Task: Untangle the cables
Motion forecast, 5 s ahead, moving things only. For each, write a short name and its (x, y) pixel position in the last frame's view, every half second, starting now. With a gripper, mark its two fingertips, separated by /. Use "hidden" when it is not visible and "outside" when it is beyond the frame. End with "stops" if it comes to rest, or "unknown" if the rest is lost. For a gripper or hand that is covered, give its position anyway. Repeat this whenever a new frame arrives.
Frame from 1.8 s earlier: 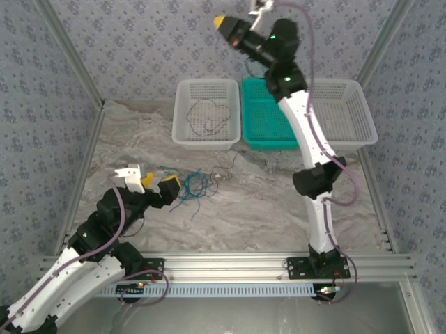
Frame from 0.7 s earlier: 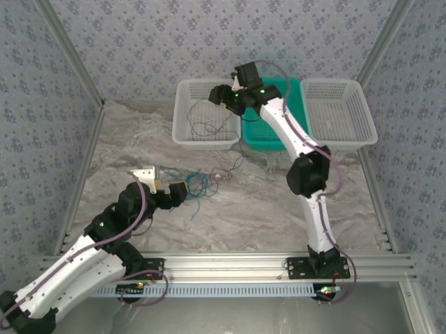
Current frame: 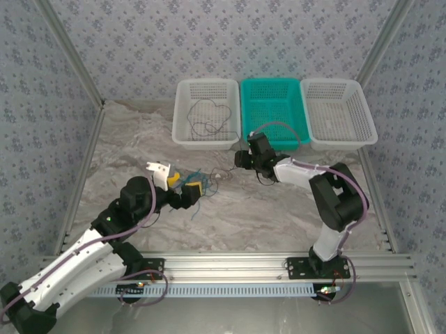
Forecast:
black cable: (220, 136) (220, 135) (215, 118) (206, 120) stops
black cable: (215, 177) (215, 177) (215, 177) (215, 177) (215, 177) (215, 177) (215, 175) (215, 171) (215, 168) (223, 161) (247, 152)
green cable: (187, 182) (187, 182) (187, 182) (187, 182) (187, 182) (187, 182) (192, 184) (202, 189) (202, 189) (198, 183) (184, 180)
green cable: (190, 185) (190, 185) (190, 185) (190, 185) (190, 185) (190, 185) (194, 187) (201, 191) (201, 191) (196, 185) (182, 182)
blue cable: (197, 184) (197, 184) (197, 184) (197, 184) (197, 184) (197, 184) (201, 185) (209, 186) (210, 184) (205, 178) (190, 176)
blue cable: (191, 191) (191, 191) (191, 191) (191, 191) (191, 191) (191, 191) (197, 190) (207, 189) (208, 187) (202, 180) (187, 179)
blue cable: (194, 197) (194, 197) (194, 197) (194, 197) (194, 197) (194, 197) (200, 196) (208, 193) (205, 189) (199, 183) (184, 185)
robot's left gripper: (180, 176)/(200, 183) (177, 174)/(197, 182) (174, 175)/(195, 181) (174, 178)/(198, 180) (191, 172)/(211, 175) (192, 173)/(212, 179) (170, 174)/(194, 175) (165, 185)/(187, 178) (172, 197)/(184, 193) (170, 196)/(170, 196) (141, 198)/(141, 198)
robot's right gripper: (239, 157)/(249, 158) (243, 158)/(243, 158) (221, 110)/(221, 110) (209, 116)/(231, 113) (237, 159)/(254, 155) (215, 185)/(223, 182) (211, 170)/(211, 170) (207, 168)/(207, 168) (208, 164)/(208, 164) (226, 149)/(226, 148) (312, 123)/(313, 123)

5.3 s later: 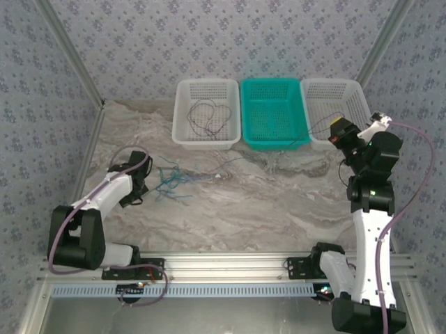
black cable: (266, 150) (257, 140) (235, 144) (236, 139) (238, 136) (333, 116) (312, 107) (257, 102) (221, 103) (214, 111) (207, 118)
green cable: (170, 180) (174, 185) (184, 190) (184, 192) (178, 193) (155, 197) (155, 196) (162, 192) (166, 190) stops
green cable: (168, 184) (171, 191) (180, 196) (181, 196) (176, 195) (152, 199) (152, 198) (159, 194) (164, 192) stops
blue cable: (176, 177) (180, 184) (191, 187) (190, 190) (182, 192) (156, 198) (159, 196) (169, 192) (176, 189) stops
blue cable: (173, 182) (176, 191) (187, 195) (187, 196) (179, 197) (149, 202) (152, 200) (164, 196) (171, 193) stops
blue cable: (171, 190) (172, 198) (184, 202) (185, 202) (177, 202) (148, 207) (148, 205) (156, 201) (161, 199) stops
robot's left gripper: (127, 197)/(128, 197) (122, 200)/(133, 192) (170, 170)/(187, 169) (181, 180)/(203, 182) (184, 181)/(188, 180) (155, 188)/(156, 188) (165, 178)/(182, 172) (155, 168)/(178, 161) (154, 173)/(177, 167) (146, 180)/(169, 170) (150, 183)/(171, 171)
robot's right gripper: (336, 119)/(336, 119) (324, 88)/(324, 88) (266, 80)/(266, 80) (263, 79)/(263, 79) (269, 81)/(269, 81) (364, 83)/(364, 83) (345, 48)/(345, 48) outside (217, 91)/(217, 91) (213, 93)/(224, 98) (241, 133)/(255, 132)

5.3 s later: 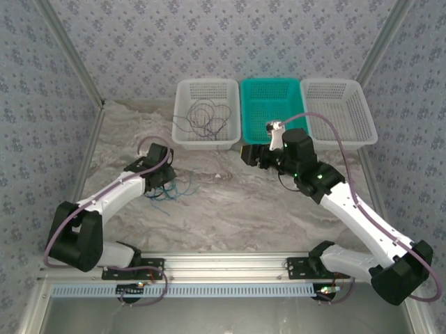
green cable: (166, 190) (171, 186) (176, 182) (177, 173) (183, 166) (186, 166) (187, 168) (205, 170) (242, 165) (261, 153) (269, 136)
green cable: (164, 192) (168, 190) (171, 188) (169, 182) (171, 177) (173, 180) (174, 180) (185, 178) (167, 190) (162, 196) (166, 198)
blue cable: (176, 189) (178, 189) (180, 189) (183, 185) (186, 180) (189, 183) (188, 183) (190, 169) (220, 165) (231, 164) (231, 165)
blue cable: (171, 193) (174, 193) (176, 193) (180, 189) (182, 183) (185, 186) (182, 187) (176, 182) (178, 169) stops
blue cable: (161, 199) (168, 197) (174, 196) (181, 192) (184, 185) (187, 189) (184, 189) (171, 186) (172, 188) (170, 196) (167, 209)
robot's left gripper: (161, 176)/(167, 173) (171, 164)/(171, 163) (171, 163)/(172, 163) (153, 167)/(167, 158) (172, 157)/(175, 151) (180, 155)/(182, 146) (190, 153)/(190, 153) (165, 163)/(165, 163) (139, 169)/(139, 169) (142, 173)/(142, 173) (152, 174)/(152, 174)
robot's right gripper: (242, 149)/(256, 148) (208, 161)/(221, 155) (178, 177)/(185, 171) (178, 173)/(178, 172) (189, 164)/(189, 163) (190, 166)/(190, 166) (189, 167)/(189, 167) (217, 164)/(217, 164) (269, 161)/(269, 161) (287, 136)/(287, 136) (299, 104)/(300, 104)

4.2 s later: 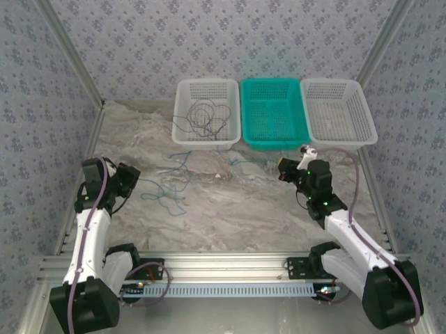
green cable: (256, 163) (264, 146) (273, 130) (277, 120) stops
green cable: (160, 195) (164, 197) (167, 199) (174, 199) (184, 197) (194, 196) (202, 193) (202, 191) (221, 170) (240, 153) (249, 153)
blue cable: (172, 189) (169, 201) (166, 213) (164, 221) stops
robot's left gripper: (139, 173)/(139, 172) (144, 172)/(144, 172) (154, 174)/(154, 174) (157, 174)/(157, 174) (166, 170)/(166, 170) (192, 167)/(192, 167) (201, 163)/(201, 163) (205, 161)/(205, 161) (192, 151)/(206, 149) (212, 164)/(226, 162) (241, 169)/(242, 169)
robot's right gripper: (280, 159)/(281, 159) (285, 110)/(286, 110) (315, 107)/(315, 107) (285, 93)/(302, 109) (239, 129)/(260, 129) (208, 170)/(221, 164) (202, 187)/(211, 179) (200, 176)/(200, 176) (222, 157)/(222, 157) (253, 138)/(253, 138) (263, 137)/(263, 137)

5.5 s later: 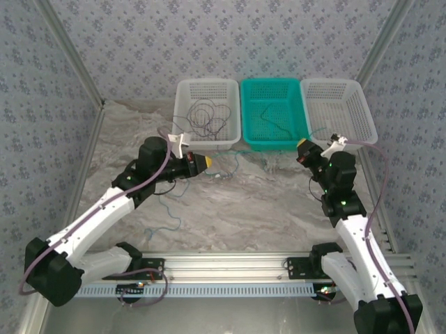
green cable: (268, 148) (265, 154) (302, 112) (306, 100) (288, 108) (270, 116) (266, 118) stops
blue cable: (227, 168) (227, 169) (229, 168) (230, 167) (230, 167) (230, 167) (230, 167) (230, 167) (230, 167) (234, 173) (250, 174)
robot's left gripper: (209, 161)/(209, 161) (203, 165)/(203, 165) (192, 166)/(202, 163) (182, 172)/(197, 170) (174, 175)/(190, 171) (172, 177)/(189, 171) (188, 178)/(204, 175) (187, 173)/(203, 171) (185, 173)/(201, 172) (183, 175)/(200, 174) (189, 175)/(205, 175)
robot's right gripper: (302, 140)/(303, 141) (298, 145)/(298, 146) (324, 108)/(324, 109) (327, 83)/(328, 83) (290, 108)/(294, 112) (299, 98)/(311, 118) (249, 132)/(268, 139) (236, 172)/(252, 173) (234, 170)/(245, 171) (244, 175)/(244, 175) (253, 173)/(254, 173)

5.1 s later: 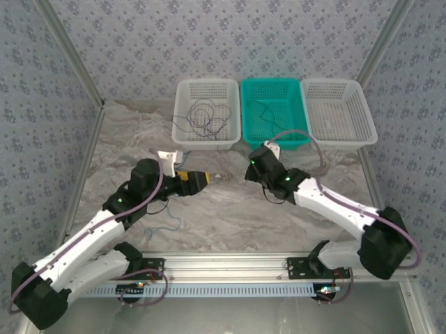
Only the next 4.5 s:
blue cable: (254, 174) (285, 147) (316, 120) (323, 120) stops
blue cable: (178, 172) (178, 172) (178, 172) (178, 172) (178, 172) (178, 172) (184, 176) (188, 182) (194, 180) (200, 174)
blue cable: (164, 221) (164, 221) (164, 221) (164, 221) (164, 221) (164, 221) (169, 207) (180, 196) (182, 190) (179, 182)
robot's left gripper: (193, 175)/(208, 176) (202, 180)/(218, 183) (201, 176)/(218, 180) (165, 179)/(187, 172) (140, 195)/(159, 181) (162, 200)/(167, 196) (175, 178)/(175, 178) (184, 172)/(185, 171) (172, 169)/(173, 169) (160, 170)/(169, 167)
robot's right gripper: (255, 167)/(255, 167) (280, 125)/(280, 125) (325, 98)/(325, 98) (313, 96)/(326, 107) (245, 127)/(260, 128) (222, 159)/(235, 157) (200, 180)/(214, 167) (187, 189)/(193, 167) (190, 176)/(190, 175) (216, 162)/(217, 162)

